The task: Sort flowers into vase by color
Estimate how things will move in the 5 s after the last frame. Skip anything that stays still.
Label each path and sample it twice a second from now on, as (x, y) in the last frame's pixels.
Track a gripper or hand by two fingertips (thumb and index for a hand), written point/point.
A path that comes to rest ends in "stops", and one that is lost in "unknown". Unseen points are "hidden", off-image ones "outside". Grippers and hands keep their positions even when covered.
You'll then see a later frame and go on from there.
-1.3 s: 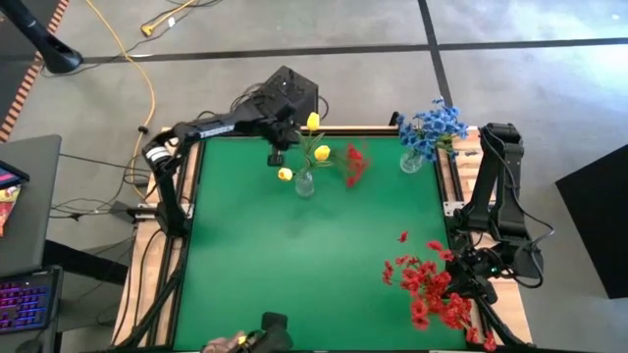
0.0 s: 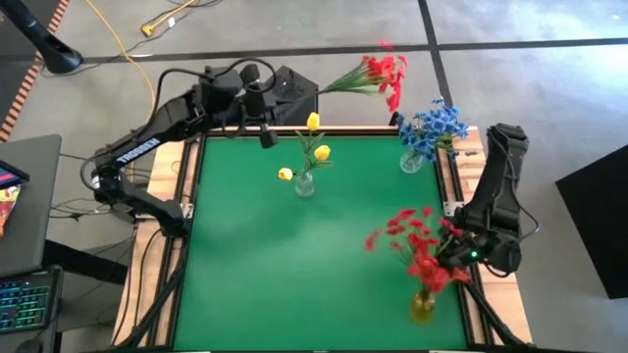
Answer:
red flower bunch with green leaves: (361, 82) (349, 105) (336, 127) (324, 149) (324, 149) (324, 149) (324, 149) (324, 149) (323, 153) (321, 110) (316, 62)
sprawling red flower bunch: (420, 253) (426, 268) (433, 282) (440, 297) stops
human hand: outside outside outside outside (202, 344)/(216, 350) outside (259, 340)/(272, 349) (263, 333)/(276, 346) (261, 334)/(274, 347) outside (221, 347)/(234, 351)
robot's left gripper: (290, 103)/(290, 103) (287, 99)/(287, 99) (286, 100)/(286, 100) (289, 105)/(289, 105) (275, 100)/(276, 103) (288, 128)/(291, 137) (301, 158)/(302, 166) (302, 152)/(303, 161) (300, 157)/(300, 157) (298, 136)/(298, 136) (295, 87)/(295, 88)
robot's right gripper: (423, 275)/(420, 268) (442, 302)/(435, 295) (442, 291)/(436, 288) (452, 289)/(446, 289) (447, 283)/(441, 283) (446, 283)/(440, 282) (445, 283)/(439, 282) (445, 283)/(439, 282) (445, 283)/(439, 282) (444, 283)/(439, 282) (448, 289)/(443, 286)

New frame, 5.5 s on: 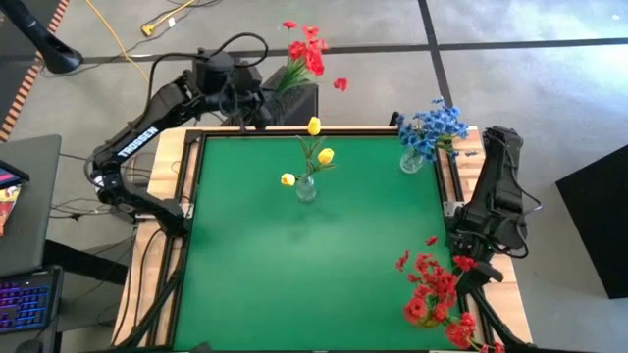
red flower bunch with green leaves: (302, 67) (301, 62) (300, 52) (287, 151) (268, 273) (324, 308) (391, 335) (394, 337) (396, 338) (394, 340) (412, 339)
robot's left gripper: (277, 93)/(277, 93) (277, 91)/(277, 91) (288, 86)/(288, 86) (304, 151)/(304, 151) (306, 283)/(306, 283) (331, 324)/(331, 324) (406, 343)/(406, 343) (423, 328)/(423, 328) (414, 350)/(414, 350) (416, 346)/(416, 346) (417, 342)/(417, 342)
robot's right gripper: (459, 296)/(452, 289) (442, 274)/(436, 262) (410, 224)/(412, 213) (407, 208)/(412, 199) (407, 198)/(414, 189) (407, 198)/(413, 189) (407, 202)/(412, 192) (407, 202)/(413, 193) (408, 202)/(414, 192) (420, 180)/(425, 166) (438, 213)/(428, 192)

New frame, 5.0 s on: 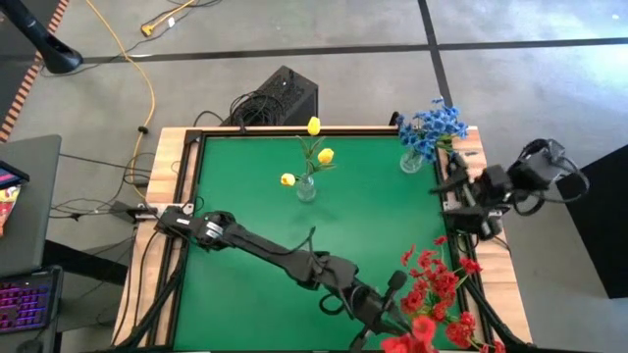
red flower bunch with green leaves: (412, 339) (414, 321) (423, 306) (435, 285) (439, 272) (441, 254) (457, 215) (458, 215) (456, 228) (483, 240) (519, 252)
robot's left gripper: (417, 342)/(417, 342) (411, 304)/(411, 304) (407, 286)/(407, 286) (409, 265)/(409, 265) (410, 256)/(410, 256) (409, 255)/(409, 259) (378, 233)/(378, 254) (350, 255)/(349, 274) (337, 266)/(336, 283) (341, 267)/(340, 283) (348, 267)/(346, 283)
robot's right gripper: (438, 213)/(428, 192) (433, 259)/(419, 236) (409, 281)/(398, 256) (406, 284)/(396, 258) (400, 269)/(395, 253) (400, 257)/(400, 254) (418, 233)/(418, 231) (439, 211)/(438, 208) (462, 259)/(460, 257) (480, 277)/(478, 275) (481, 267)/(479, 265)

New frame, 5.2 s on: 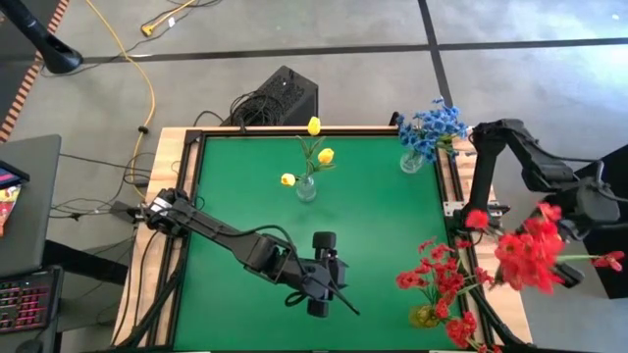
red flower bunch with green leaves: (528, 258) (527, 313) (502, 309) (506, 302) (499, 296) (496, 294) (496, 293) (488, 288) (484, 301) (508, 292) (541, 276)
robot's left gripper: (347, 267)/(346, 283) (351, 264)/(350, 280) (352, 264)/(351, 281) (369, 276)/(367, 292) (387, 294)/(385, 310) (422, 301)/(418, 322) (424, 295)/(420, 323) (418, 299)/(413, 326) (413, 299)/(409, 325) (415, 295)/(411, 321) (419, 282)/(416, 308)
robot's right gripper: (499, 284)/(497, 282) (500, 321)/(498, 319) (478, 306)/(476, 303) (471, 304)/(470, 301) (470, 302)/(469, 300) (467, 302)/(466, 300) (467, 302)/(466, 300) (464, 302)/(463, 299) (463, 312)/(463, 309) (471, 304)/(470, 302) (502, 286)/(500, 284)

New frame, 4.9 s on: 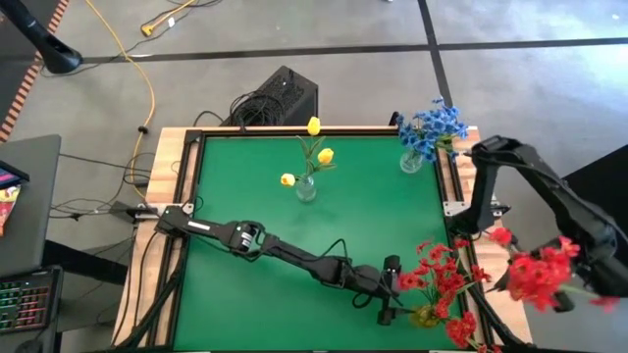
red flower bunch with green leaves: (539, 275) (550, 279) (529, 276) (494, 266) (480, 259) (472, 253) (464, 247) (450, 240) (432, 248) stops
sprawling red flower bunch: (444, 290) (444, 290) (444, 290) (441, 292) (439, 294) (437, 295) (436, 297) (436, 299) stops
robot's left gripper: (418, 285)/(415, 312) (421, 271)/(421, 297) (419, 269)/(423, 294) (418, 269)/(422, 293) (416, 267)/(420, 292) (425, 265)/(426, 292) (430, 266)/(429, 290) (432, 268)/(430, 293) (431, 275)/(429, 294) (430, 281)/(430, 284) (430, 285)/(430, 285)
robot's right gripper: (497, 291)/(496, 288) (516, 291)/(514, 289) (490, 288)/(488, 286) (460, 280)/(459, 278) (458, 283)/(457, 281) (451, 282)/(450, 280) (439, 274)/(438, 272) (428, 266)/(428, 264) (422, 274)/(421, 272) (422, 277)/(422, 274) (424, 282)/(422, 276)

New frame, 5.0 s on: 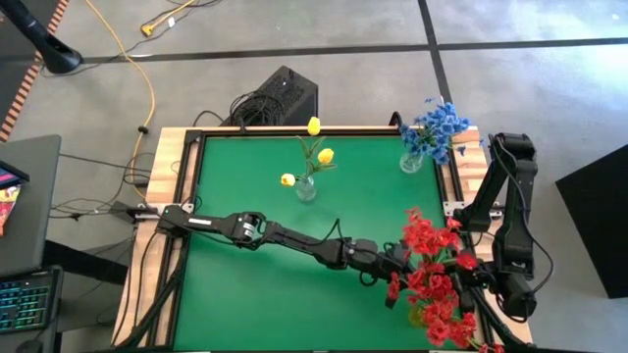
red flower bunch with green leaves: (432, 245) (424, 257) (423, 255) (422, 252) (425, 267) (423, 271) (419, 266) (417, 264) (418, 264) (425, 245) (433, 226)
sprawling red flower bunch: (436, 303) (437, 311) (435, 310) (435, 310) (436, 314) (436, 316) (435, 316) (435, 317) (435, 318) (434, 315) (433, 312)
robot's left gripper: (430, 285)/(430, 285) (430, 295)/(430, 295) (432, 294)/(432, 294) (435, 291)/(435, 291) (433, 300)/(433, 300) (430, 295)/(430, 295) (430, 293)/(430, 293) (429, 300)/(429, 300) (426, 307)/(426, 307) (425, 260)/(425, 260) (428, 252)/(428, 252)
robot's right gripper: (424, 282)/(422, 276) (433, 302)/(425, 281) (437, 295)/(429, 275) (437, 285)/(431, 266) (437, 281)/(431, 263) (436, 280)/(431, 262) (436, 279)/(430, 261) (435, 279)/(429, 260) (435, 279)/(430, 261) (431, 272)/(426, 254) (426, 271)/(420, 249)

